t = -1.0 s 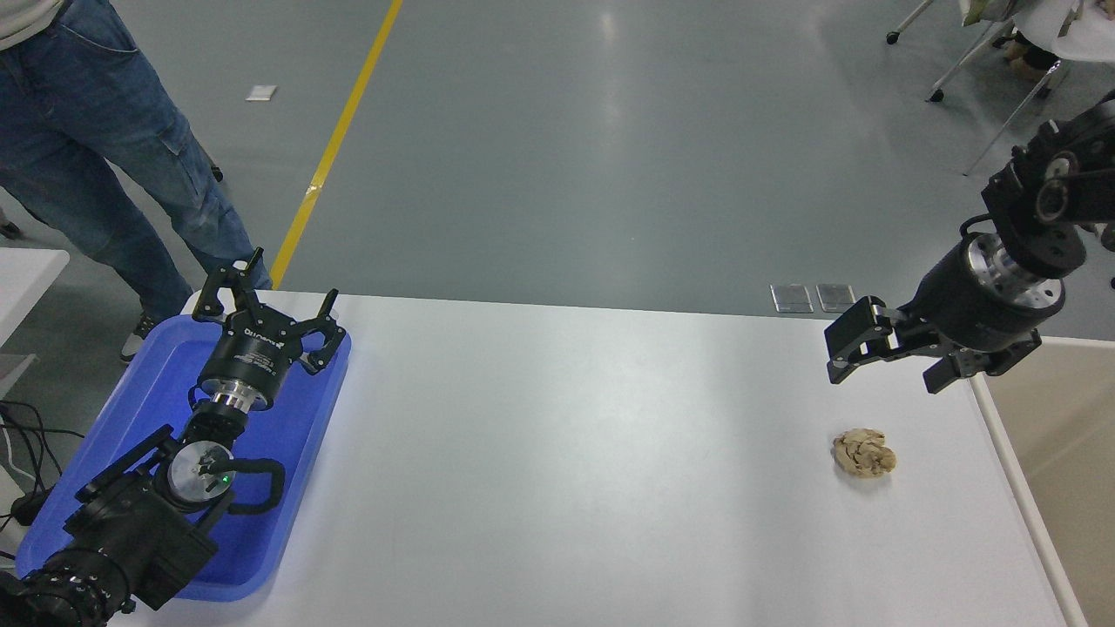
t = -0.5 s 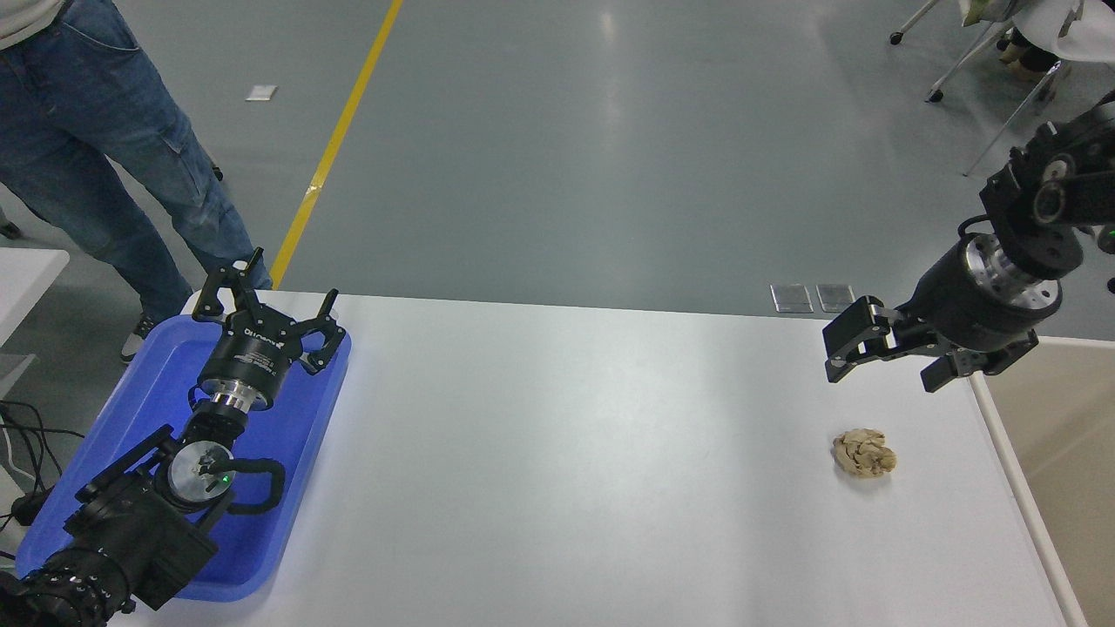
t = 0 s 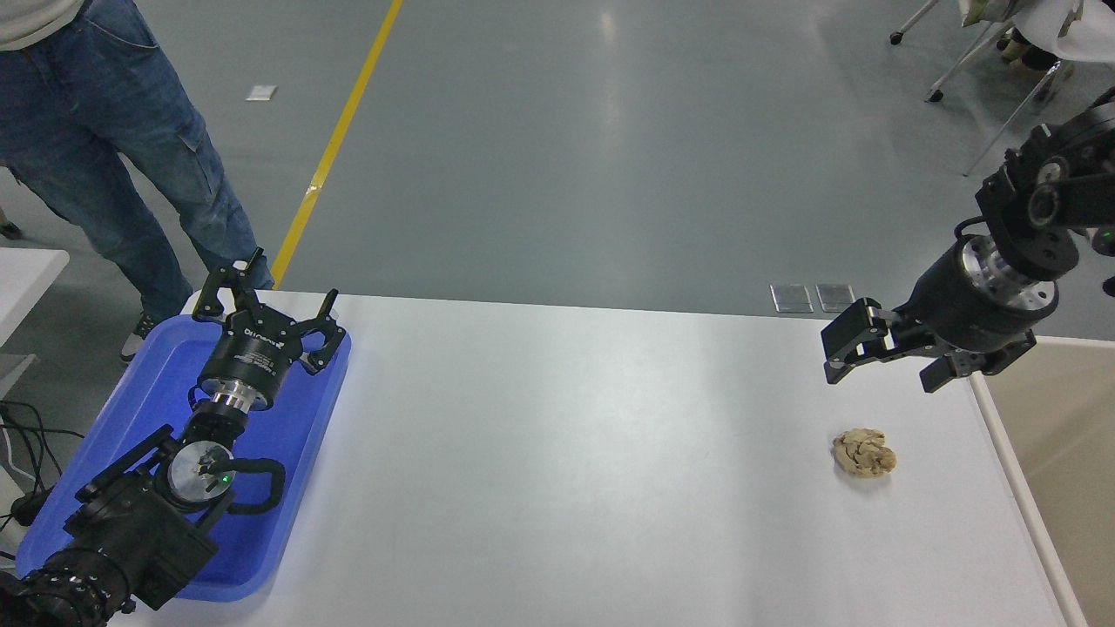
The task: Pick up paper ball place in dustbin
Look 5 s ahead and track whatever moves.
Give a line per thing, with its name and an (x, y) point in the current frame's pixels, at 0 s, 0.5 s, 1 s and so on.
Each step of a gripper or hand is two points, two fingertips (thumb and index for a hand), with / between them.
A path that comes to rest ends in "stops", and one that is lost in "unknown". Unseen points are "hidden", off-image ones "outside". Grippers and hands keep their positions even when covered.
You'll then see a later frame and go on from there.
crumpled brown paper ball: (864, 455) (864, 455) (864, 455) (864, 455) (864, 455) (864, 455) (864, 455) (868, 441) (879, 405) (902, 337) (938, 276)
human hand: outside outside (58, 44)/(60, 57) (149, 80)/(155, 99) (268, 47)/(274, 66) (394, 26)/(393, 47) (436, 16)/(429, 35) outside outside (826, 12)/(805, 44) (906, 60)/(888, 83)
robot's right gripper: (835, 374)/(924, 382) (831, 370)/(918, 377) (846, 343)/(931, 352) (862, 351)/(939, 360) (840, 385)/(908, 393) (843, 410)/(910, 419) (842, 436)/(908, 446) (857, 450)/(857, 450) (871, 404)/(871, 404) (896, 324)/(896, 324) (939, 257)/(939, 257)

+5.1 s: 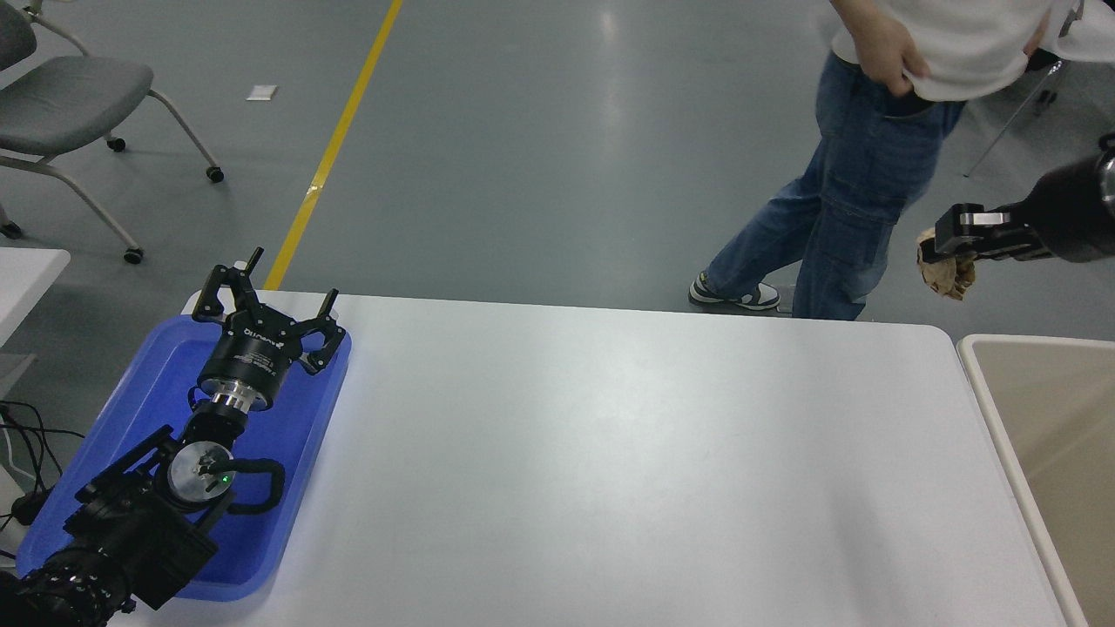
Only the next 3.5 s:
crumpled brown paper ball: (946, 265) (1018, 277) (1099, 303) hidden hidden hidden hidden hidden
human hand: (925, 71)/(908, 92) (1049, 102)/(1025, 121) (1023, 68)/(1004, 81) (979, 26)/(964, 50) outside outside outside outside
robot's right gripper: (942, 252)/(942, 252) (1026, 254)/(1026, 254) outside outside outside outside (1085, 225)/(1080, 292) (1046, 116)/(979, 179)

